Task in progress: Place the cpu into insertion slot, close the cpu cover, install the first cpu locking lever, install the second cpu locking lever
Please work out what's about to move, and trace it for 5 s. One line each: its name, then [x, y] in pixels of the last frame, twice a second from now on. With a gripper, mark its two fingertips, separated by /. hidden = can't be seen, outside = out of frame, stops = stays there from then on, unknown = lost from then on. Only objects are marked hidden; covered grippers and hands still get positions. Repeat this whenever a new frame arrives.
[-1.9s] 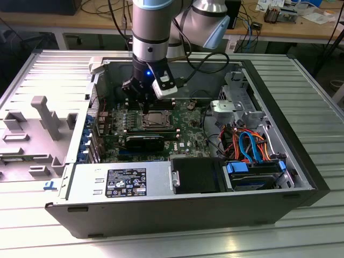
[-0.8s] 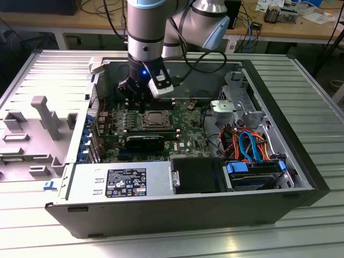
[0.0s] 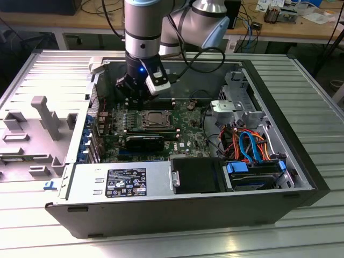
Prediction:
gripper: [141, 109]/[140, 109] [139, 107]/[139, 107] [137, 106]/[137, 106] [135, 105]/[135, 105] [133, 105]/[132, 105] [132, 102]/[132, 102] [132, 100]/[132, 100] [134, 100]/[134, 100] [136, 100]/[136, 100] [137, 99]/[137, 99] [139, 98]/[138, 98]

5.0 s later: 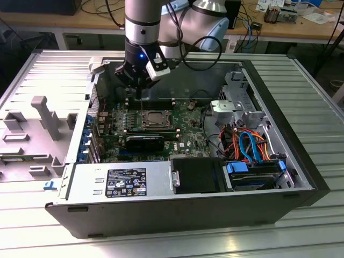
metal cpu locking lever: [142, 104] [143, 104] [150, 105] stops
gripper: [139, 98]/[138, 98] [140, 98]/[140, 98] [140, 98]/[140, 98] [141, 98]/[140, 98] [141, 98]/[141, 98] [144, 98]/[144, 98] [147, 98]/[146, 98] [147, 99]/[147, 99] stops

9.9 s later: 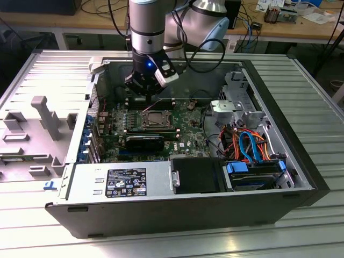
gripper: [149, 104]/[148, 104] [149, 105]/[148, 105] [149, 105]/[148, 105] [149, 105]/[149, 105] [149, 105]/[149, 105] [150, 106]/[150, 106] [151, 107]/[151, 107] [153, 108]/[152, 108] [155, 109]/[154, 109] [156, 110]/[156, 110] [158, 110]/[158, 110]

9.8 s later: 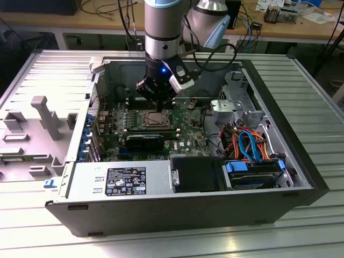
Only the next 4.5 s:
gripper: [159, 110]/[159, 110] [160, 112]/[159, 112] [159, 113]/[159, 113] [159, 113]/[159, 113] [159, 115]/[159, 115] [159, 115]/[159, 115] [159, 115]/[159, 115] [160, 118]/[160, 118] [164, 119]/[164, 119] [166, 119]/[166, 119]

